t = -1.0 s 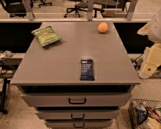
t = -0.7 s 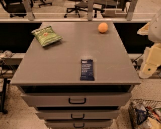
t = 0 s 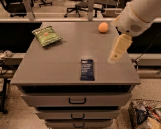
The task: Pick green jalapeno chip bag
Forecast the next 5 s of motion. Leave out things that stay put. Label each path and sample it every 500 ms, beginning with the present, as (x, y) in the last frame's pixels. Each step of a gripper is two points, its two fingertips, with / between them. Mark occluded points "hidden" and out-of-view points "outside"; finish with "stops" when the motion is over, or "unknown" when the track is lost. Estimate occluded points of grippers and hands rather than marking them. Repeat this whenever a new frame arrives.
green jalapeno chip bag: (47, 36) (47, 36) (47, 36) (47, 36) (47, 36) (47, 36) (47, 36) (47, 36) (47, 35) (47, 34) (47, 32)
robot gripper: (111, 62)/(112, 23) (96, 53)/(99, 16) (93, 53)/(96, 17) (76, 53)/(83, 21) (60, 50)/(71, 24) (49, 46)/(61, 26) (44, 44)/(55, 27) (42, 43)/(51, 29) (42, 43)/(50, 31) (45, 40)/(49, 33) (47, 37)/(49, 32)

